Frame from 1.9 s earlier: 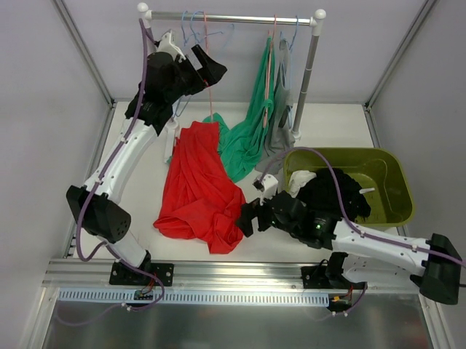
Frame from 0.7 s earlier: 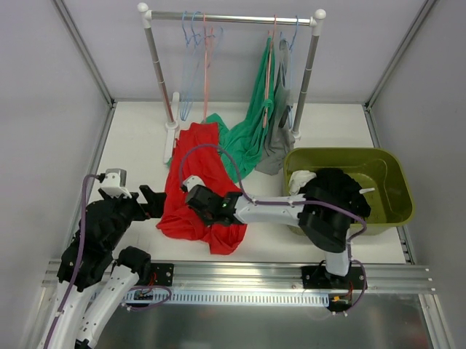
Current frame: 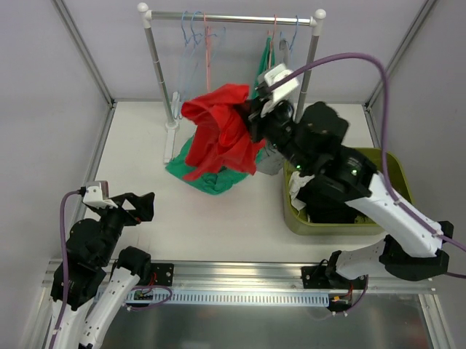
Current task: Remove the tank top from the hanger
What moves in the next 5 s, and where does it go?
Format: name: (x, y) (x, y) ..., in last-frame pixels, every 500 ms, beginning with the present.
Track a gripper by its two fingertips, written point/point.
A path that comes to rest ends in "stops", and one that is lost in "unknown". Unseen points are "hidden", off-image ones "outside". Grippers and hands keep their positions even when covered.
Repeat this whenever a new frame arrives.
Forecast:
red tank top: (222, 131) (353, 122) (337, 180) (332, 188) stops
green tank top: (229, 142) (229, 142) (229, 142) (229, 142) (229, 142) (229, 142) (229, 142) (223, 139) (211, 156) (201, 179) (203, 185)
pink wire hanger: (269, 76) (269, 76) (269, 76) (269, 76) (269, 76) (269, 76) (263, 74) (234, 72) (192, 122) (175, 172) (193, 185)
robot's left gripper: (125, 194)/(152, 192) (126, 193)/(153, 191) (126, 194)/(153, 192) (144, 143)/(167, 145) (242, 73)/(269, 78) (265, 82)/(276, 85) (267, 77)/(268, 78) (242, 66)/(242, 66) (206, 114)/(207, 114) (168, 187)/(168, 188) (185, 201)/(186, 201)
robot's right gripper: (238, 101)/(238, 101) (398, 40)/(398, 40) (344, 151)/(345, 151) (323, 162)/(351, 170) (315, 182)/(341, 184) (315, 195)/(340, 193) (317, 196)/(343, 193) (317, 195)/(343, 192) (299, 196)/(321, 187) (245, 190)/(257, 175) (238, 152)/(248, 146)

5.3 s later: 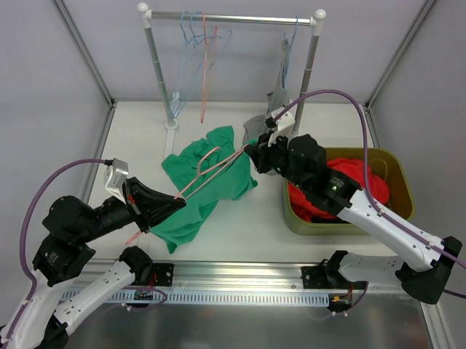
green tank top: (204, 185) (210, 183) (214, 184) (216, 187) stops
pink wire hanger: (194, 185) (211, 158) (244, 117) (258, 85) (235, 87) (225, 81) (218, 60) (220, 65) (224, 67) stops
robot's left gripper: (185, 201)/(185, 201) (189, 187)/(189, 187) (238, 130)/(238, 131) (255, 110)/(255, 110) (212, 113)/(213, 113) (235, 80)/(236, 80) (221, 71)/(222, 71) (208, 79)/(222, 72) (167, 125)/(185, 122) (145, 178)/(167, 183) (150, 190)/(173, 194)
robot's right gripper: (247, 147)/(247, 147) (269, 142)/(269, 142) (254, 187)/(254, 187) (244, 217)/(244, 217) (245, 214)/(260, 202) (249, 215)/(265, 202) (251, 216)/(267, 203) (243, 212)/(260, 200) (223, 200)/(243, 190) (217, 202)/(231, 182) (216, 201)/(222, 178)

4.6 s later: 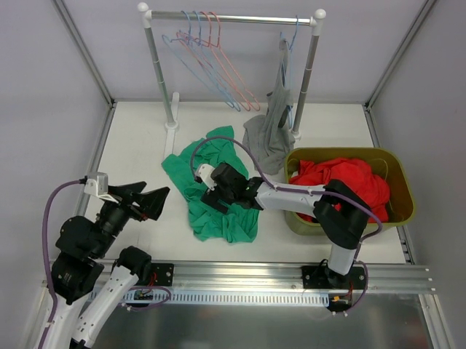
green tank top: (215, 189) (214, 189) (213, 196) (215, 211) (243, 164) (301, 150) (334, 165) (332, 179) (332, 182) (334, 183) (336, 182)
pink wire hanger: (229, 67) (227, 68) (224, 69) (218, 69) (215, 69) stops
robot's left gripper: (145, 181)/(167, 186) (150, 191)/(174, 194) (149, 191)/(173, 196) (145, 192)/(169, 197) (137, 193)/(161, 196) (137, 193)/(161, 196) (137, 193)/(161, 197) (138, 194)/(161, 197) (132, 188)/(152, 189) (219, 124)/(241, 128) (274, 70)/(301, 77)
robot's right gripper: (218, 202)/(229, 181) (214, 200)/(221, 178) (209, 206)/(209, 205) (211, 219)/(211, 219) (239, 155)/(239, 154) (353, 107)/(353, 107) (358, 165)/(359, 165) (330, 188)/(331, 188) (332, 176)/(350, 193) (355, 172)/(378, 188) (323, 194)/(347, 196)

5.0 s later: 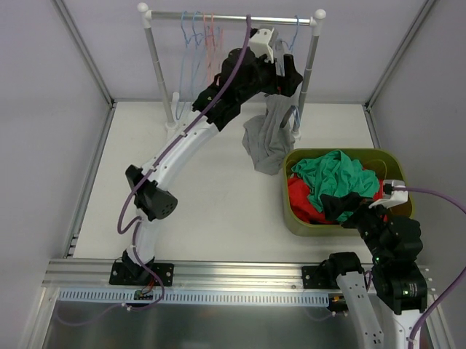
grey tank top: (271, 127) (271, 127) (272, 124) (270, 121) (255, 124) (209, 154) (197, 190) (198, 203) (203, 199) (217, 190) (213, 195)
blue wire hanger: (289, 73) (288, 72) (281, 69) (267, 63) (234, 69) (180, 118) (185, 175) (195, 194) (200, 191) (208, 189) (210, 172)
robot's left gripper: (274, 70)/(301, 77) (286, 67)/(297, 70) (281, 64)/(286, 65) (274, 60)/(275, 61) (245, 58)/(245, 58) (179, 105)/(180, 105) (192, 182)/(192, 182) (195, 189)/(195, 190) (203, 188)/(203, 188) (209, 193)/(209, 193) (203, 181)/(203, 181)
robot's right gripper: (323, 194)/(347, 197) (316, 204)/(339, 203) (317, 209)/(340, 206) (317, 209)/(340, 207) (317, 207)/(341, 204) (304, 193)/(324, 183) (245, 177)/(259, 163) (230, 176)/(240, 168) (236, 165)/(236, 165) (275, 147)/(275, 147) (266, 167)/(266, 167)

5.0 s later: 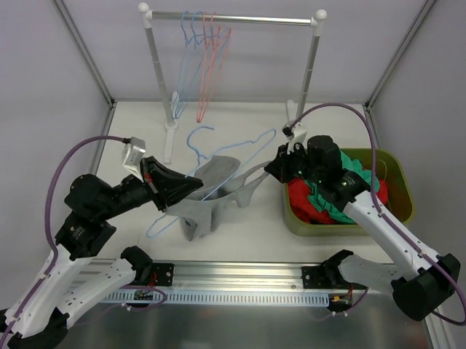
grey tank top: (213, 195) (213, 196) (210, 203) (210, 203) (211, 204) (211, 204) (211, 204) (211, 204) (209, 203) (201, 198) (196, 191)
blue wire hanger: (210, 172) (282, 115) (277, 125) (244, 114) (238, 84) (229, 67) (231, 68) stops
robot's left gripper: (203, 181)/(203, 181) (252, 128)/(253, 129) (262, 133)/(263, 134) (234, 127)/(234, 127) (238, 81)/(239, 81) (235, 62)/(235, 62) (235, 60)/(236, 60) (228, 66)/(252, 65) (177, 103)/(205, 108) (134, 183)/(158, 188) (138, 194)/(164, 197)
robot's right gripper: (266, 167)/(266, 167) (251, 192)/(251, 192) (242, 210)/(242, 210) (228, 218)/(237, 212) (241, 211)/(258, 200) (252, 212)/(270, 201) (251, 211)/(269, 200) (247, 209)/(265, 198) (234, 216)/(254, 204) (209, 225)/(217, 203) (200, 210)/(202, 205)

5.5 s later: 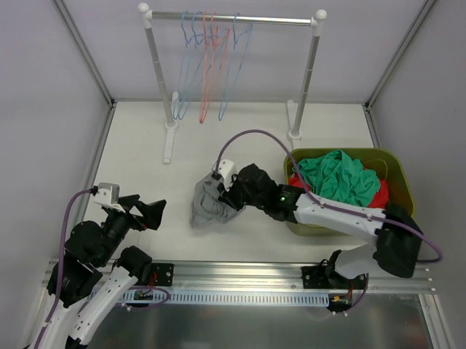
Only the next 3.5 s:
grey tank top: (216, 199) (308, 159) (330, 163) (322, 177) (321, 182) (324, 183) stops
robot's left gripper: (139, 194)/(164, 200) (138, 195)/(163, 200) (139, 195)/(164, 200) (139, 195)/(165, 200) (133, 193)/(159, 192) (122, 191)/(150, 184) (119, 190)/(147, 184) (121, 194)/(149, 188)
robot's right gripper: (220, 197)/(221, 196) (309, 146)/(311, 145) (355, 161)/(358, 161) (324, 186)/(326, 186) (315, 177)/(339, 186) (343, 170)/(376, 175) (355, 197)/(391, 199) (355, 202)/(390, 204)

